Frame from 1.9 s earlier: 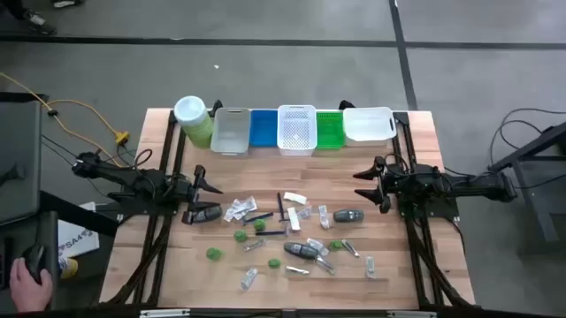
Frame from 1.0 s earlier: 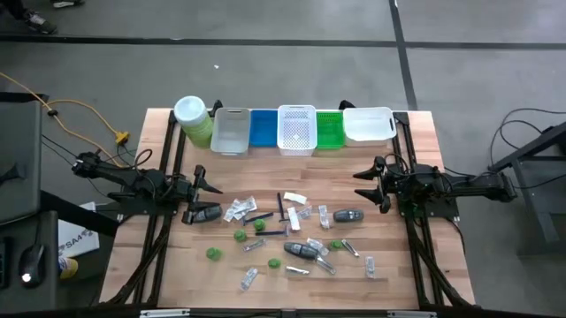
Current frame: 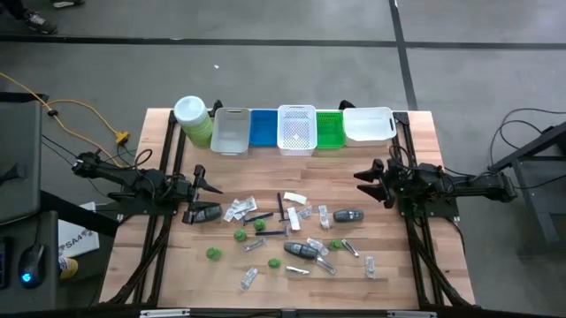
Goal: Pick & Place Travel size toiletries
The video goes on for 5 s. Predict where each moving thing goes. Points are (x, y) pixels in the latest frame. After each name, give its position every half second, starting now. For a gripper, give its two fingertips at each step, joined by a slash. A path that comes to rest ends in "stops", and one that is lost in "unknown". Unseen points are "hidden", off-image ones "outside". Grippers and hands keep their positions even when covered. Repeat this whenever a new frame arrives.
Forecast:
dark gray roll-on deodorant: (348, 216) (348, 216) (348, 216) (348, 216) (348, 216) (348, 216) (348, 216) (346, 207) (326, 187) (311, 176) (301, 169)
robot's left gripper: (224, 196)/(222, 207) (225, 190)/(223, 200) (225, 191)/(223, 202) (225, 191)/(223, 202) (225, 191)/(223, 202) (225, 191)/(223, 202) (225, 192)/(223, 202) (224, 181)/(224, 191) (226, 174)/(228, 185) (250, 167)/(252, 181) (277, 156)/(276, 175)
robot's right gripper: (356, 186)/(354, 176) (356, 182)/(355, 171) (351, 198)/(351, 184) (352, 213)/(351, 199) (355, 220)/(355, 206) (357, 222)/(357, 208) (357, 220)/(357, 211) (356, 213)/(357, 205) (333, 194)/(335, 186) (315, 186)/(316, 178) (310, 181)/(310, 173)

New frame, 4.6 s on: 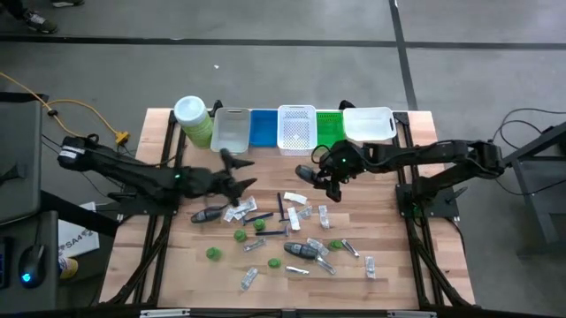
dark gray roll-on deodorant: (308, 175) (299, 167) (291, 160) (282, 153) (277, 149) (276, 146) (275, 146) (273, 144) (269, 133) (249, 116) (242, 121)
robot's left gripper: (257, 162)/(259, 178) (278, 153)/(277, 172) (275, 147)/(276, 166) (276, 138)/(276, 159) (282, 137)/(280, 160) (283, 136)/(281, 158) (285, 138)/(283, 160) (284, 142)/(283, 155) (279, 129)/(282, 140) (244, 113)/(254, 118) (233, 123)/(244, 127)
robot's right gripper: (313, 186)/(314, 178) (306, 178)/(307, 170) (292, 170)/(294, 161) (284, 160)/(285, 150) (276, 156)/(278, 147) (275, 155)/(277, 145) (273, 155)/(275, 145) (273, 156)/(275, 146) (283, 154)/(289, 139) (295, 152)/(301, 137) (295, 152)/(301, 137)

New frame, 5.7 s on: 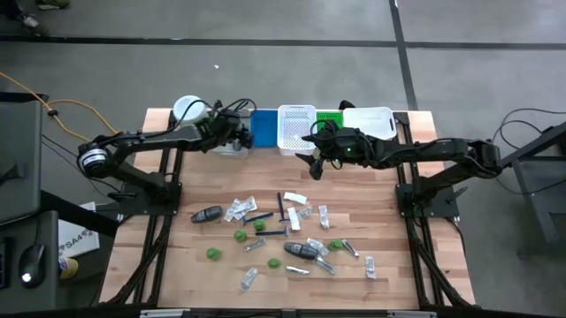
robot's left gripper: (236, 126)/(248, 132) (220, 161)/(231, 171) (212, 191)/(215, 206) (197, 199)/(202, 217) (203, 205)/(205, 223) (208, 203)/(211, 221) (212, 207)/(214, 218) (226, 186)/(229, 198) (235, 134)/(245, 142) (229, 124)/(240, 129) (227, 125)/(240, 130)
robot's right gripper: (296, 153)/(302, 139) (299, 160)/(304, 146) (299, 164)/(303, 150) stops

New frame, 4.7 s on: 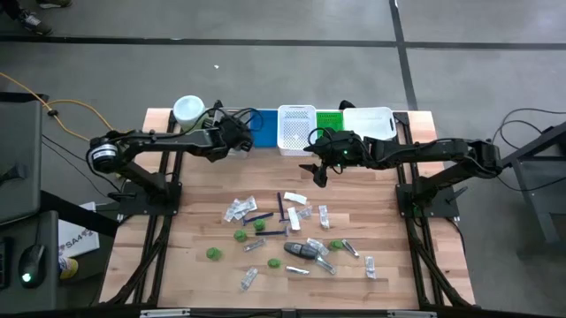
dark gray roll-on deodorant: (301, 251) (301, 251) (301, 251) (301, 251) (301, 251) (301, 251) (301, 251) (301, 251) hidden (310, 231) (305, 206)
robot's left gripper: (228, 125)/(238, 129) (225, 125)/(239, 131) (233, 129)/(246, 139) (231, 136)/(243, 149) (230, 137)/(242, 150) (230, 138)/(241, 151) (230, 138)/(241, 151) (230, 138)/(241, 151) (229, 138)/(240, 152) (231, 139)/(241, 152) (239, 139)/(248, 154)
robot's right gripper: (300, 165)/(304, 150) (301, 165)/(305, 151) (303, 175)/(306, 160) (312, 221)/(309, 204) (305, 248)/(305, 230) (301, 259)/(302, 242) (304, 258)/(307, 242) (306, 261)/(309, 245) (305, 258)/(307, 247) (316, 241)/(319, 230) (318, 203)/(322, 193)

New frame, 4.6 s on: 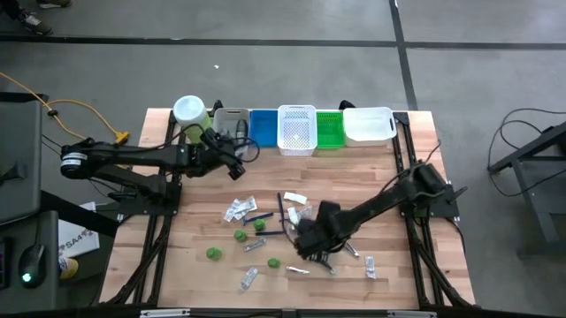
dark gray roll-on deodorant: (310, 231) (305, 203) (299, 175) (292, 161) (279, 163) (271, 164) (269, 161) (267, 159) (244, 130) (233, 133) (231, 140)
robot's left gripper: (232, 139)/(243, 152) (241, 139)/(251, 154) (265, 144)/(270, 161) (280, 149)/(282, 167) (282, 153)/(283, 172) (282, 157)/(282, 173) (282, 160)/(282, 171) (276, 147)/(279, 158) (245, 119)/(253, 126) (233, 122)/(242, 126) (232, 124)/(244, 129)
robot's right gripper: (317, 234)/(320, 223) (317, 201)/(320, 190) (297, 177)/(300, 166) (288, 171)/(290, 160) (269, 171)/(270, 159) (267, 173)/(268, 161) (267, 172)/(269, 159) (269, 171)/(274, 154) (278, 162)/(285, 145) stops

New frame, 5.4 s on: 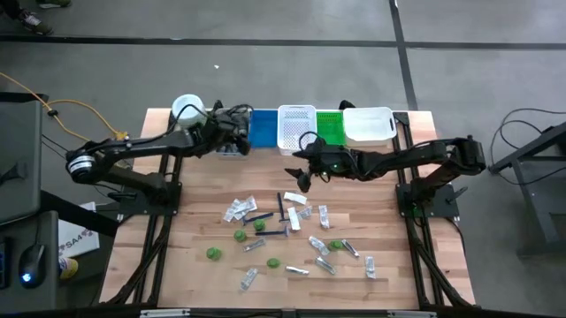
robot's left gripper: (239, 126)/(249, 133) (249, 139)/(257, 150) stops
robot's right gripper: (285, 169)/(292, 155) (302, 177)/(310, 164) (312, 196)/(319, 184) (344, 215)/(355, 205) (355, 238)/(366, 226) (352, 252)/(363, 239) (350, 256)/(359, 245) (349, 254)/(355, 246) (355, 251)/(358, 247) (362, 245)/(363, 243) (359, 201)/(360, 199)

